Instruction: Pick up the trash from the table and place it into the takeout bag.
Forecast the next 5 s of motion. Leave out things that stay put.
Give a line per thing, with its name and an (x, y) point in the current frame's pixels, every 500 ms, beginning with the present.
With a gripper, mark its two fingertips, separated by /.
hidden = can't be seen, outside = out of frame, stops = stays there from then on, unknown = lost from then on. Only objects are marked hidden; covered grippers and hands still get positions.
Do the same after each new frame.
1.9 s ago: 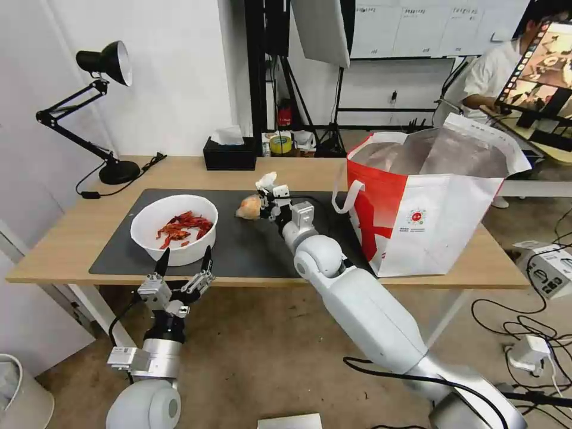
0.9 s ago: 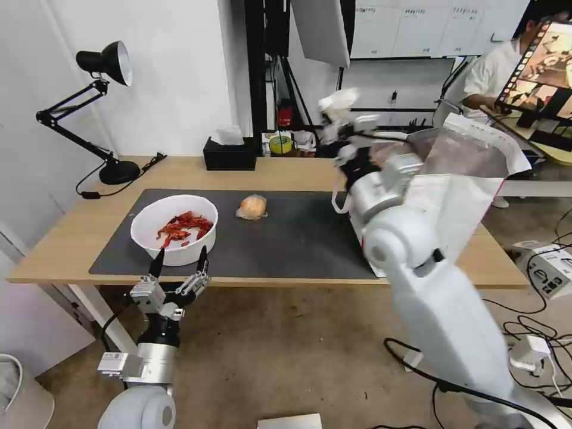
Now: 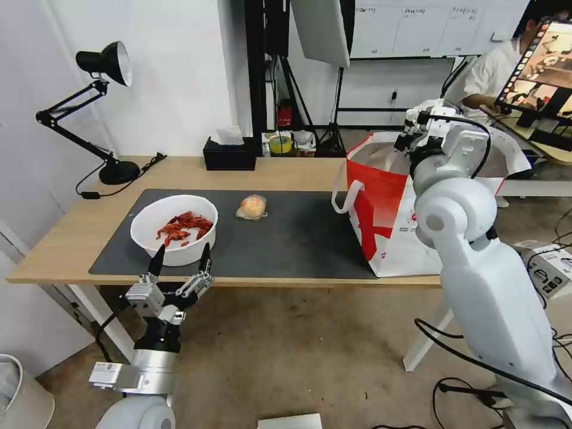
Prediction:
crumpled white tissue: (419, 114) (424, 127) (427, 132) hidden hidden hidden hidden hidden hidden hidden hidden
robot's left gripper: (163, 248)/(208, 245) (166, 249)/(211, 246) (167, 249)/(212, 246) (166, 249)/(211, 246) (164, 250)/(210, 247) (164, 249)/(210, 247) (165, 249)/(210, 246) (166, 249)/(212, 246) (164, 253)/(210, 251) (163, 260)/(208, 258) (157, 261)/(203, 260)
robot's right gripper: (411, 122)/(410, 122) (419, 130)/(419, 130) (422, 134)/(422, 134) (416, 142)/(416, 142) (423, 147)/(407, 141) (440, 155)/(400, 140) (437, 133)/(394, 119) (411, 108)/(363, 108) (402, 162)/(354, 169) (386, 228)/(341, 235) (383, 253)/(338, 260)

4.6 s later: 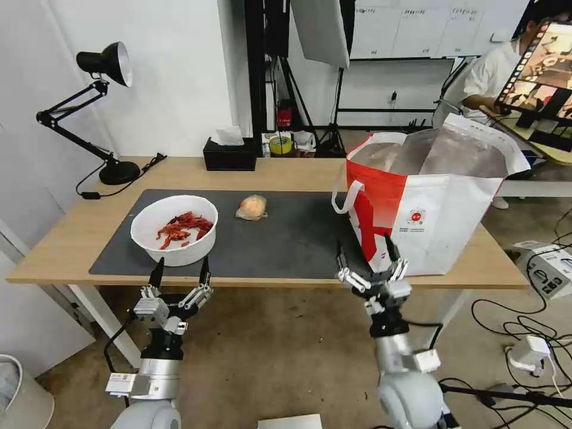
robot's left gripper: (162, 261)/(207, 260) (154, 260)/(200, 259) (149, 264)/(195, 262) (146, 263)/(194, 261) (149, 262)/(197, 261) (157, 262)/(204, 262) (153, 263)/(200, 262) (155, 264)/(201, 263) (151, 264)/(198, 262) stops
robot's right gripper: (383, 238)/(338, 245) (384, 250)/(339, 257) (380, 248)/(335, 255) (368, 244)/(324, 253) (352, 230)/(311, 237) (340, 208)/(302, 214) (308, 203)/(273, 210) (299, 193)/(265, 198) (281, 188)/(249, 191) (281, 187)/(249, 190) (273, 195)/(243, 198)

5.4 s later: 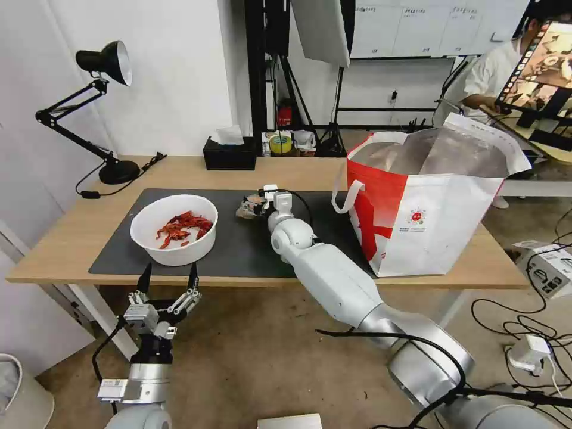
plastic-wrapped bun: (252, 207) (252, 207) (252, 207) (252, 206) (253, 206) (248, 195) (236, 170) (238, 146) (297, 125) (355, 103) (403, 109)
robot's left gripper: (149, 267)/(195, 264) (152, 267)/(197, 265) (152, 266)/(197, 264) (152, 266)/(197, 264) (152, 266)/(197, 264) (150, 265)/(196, 263) (149, 265)/(194, 263) (150, 264)/(195, 262) (155, 263)/(200, 261) (157, 263)/(202, 262) (162, 263)/(208, 263)
robot's right gripper: (275, 196)/(246, 199) (273, 200)/(244, 205) (270, 201)/(242, 206) (260, 203)/(248, 206) (254, 206)/(254, 206) (251, 196)/(250, 197) (231, 174)/(230, 174) (240, 138)/(239, 138) (291, 102)/(290, 102) (354, 94)/(353, 93) (415, 103)/(414, 103)

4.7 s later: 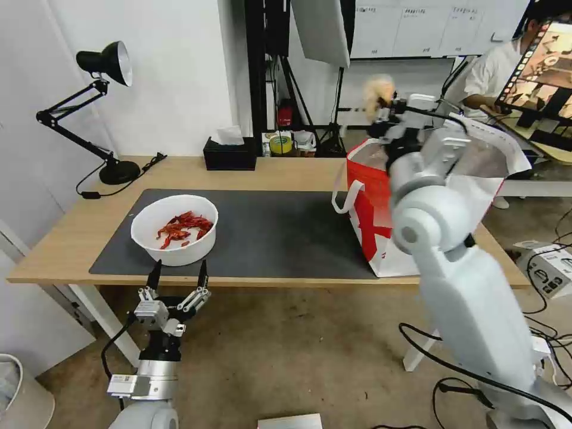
plastic-wrapped bun: (379, 95) (418, 119) (424, 142) (421, 146) hidden hidden hidden hidden hidden hidden hidden
robot's left gripper: (159, 263)/(205, 262) (163, 262)/(209, 262) (163, 262)/(209, 262) (163, 262)/(209, 262) (163, 261)/(209, 261) (163, 260)/(209, 261) (166, 260)/(211, 261) (165, 262)/(210, 261) (163, 264)/(209, 264) (162, 265)/(207, 265) (153, 247)/(199, 246)
robot's right gripper: (380, 96)/(378, 96) (429, 122)/(428, 122) (430, 150)/(429, 149) (428, 150)/(423, 148) (446, 151)/(415, 142) (457, 142)/(410, 131) (450, 126)/(398, 125) (440, 196)/(390, 199) (436, 249)/(388, 251) (431, 258)/(383, 259) (431, 257)/(384, 258)

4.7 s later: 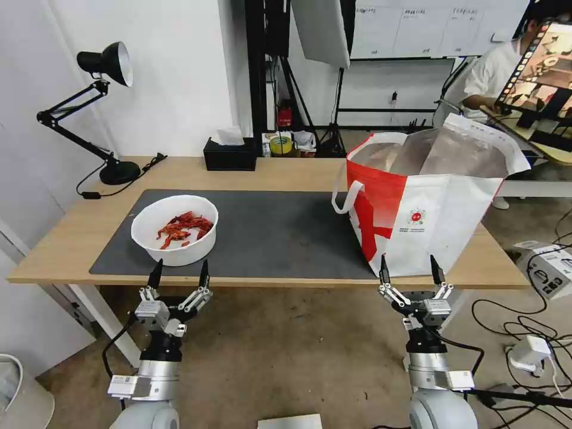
robot's left gripper: (161, 261)/(206, 261) (125, 236)/(174, 232) (111, 228)/(157, 219) (108, 216)/(153, 209) (113, 210)/(155, 205) (115, 218)/(155, 214) (113, 218)/(152, 215) (113, 222)/(152, 219) (121, 222)/(153, 219) (128, 221)/(141, 220) (137, 221)/(137, 221)
robot's right gripper: (430, 258)/(383, 258) (420, 253)/(375, 256) (416, 248)/(371, 252) (412, 253)/(367, 256) (413, 254)/(368, 258) (411, 258)/(367, 261) (410, 261)/(366, 263) (410, 260)/(366, 262) (414, 261)/(370, 262) stops

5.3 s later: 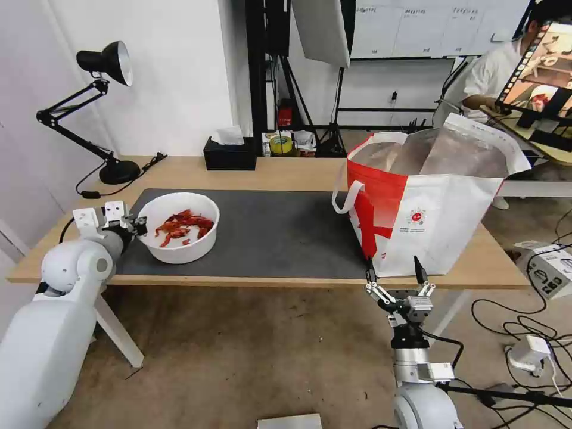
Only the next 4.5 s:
white bowl with crayfish shells: (178, 227) (194, 214) (206, 184) (236, 156) (288, 127) (332, 114) (376, 102) (413, 113) (415, 129) (409, 133)
robot's left gripper: (144, 216)/(145, 216) (157, 194)/(157, 194) (167, 160)/(167, 160) (198, 124)/(199, 124) (250, 98)/(250, 98) (300, 73)/(300, 73) (335, 68)/(335, 68) (370, 80)/(371, 80) (376, 100)/(376, 100) (370, 104)/(371, 104)
robot's right gripper: (414, 259)/(370, 259) (416, 260)/(372, 260) (415, 261)/(371, 261) (418, 262)/(373, 262) (426, 262)/(380, 261) (437, 266)/(390, 264) (440, 265)/(393, 262) stops

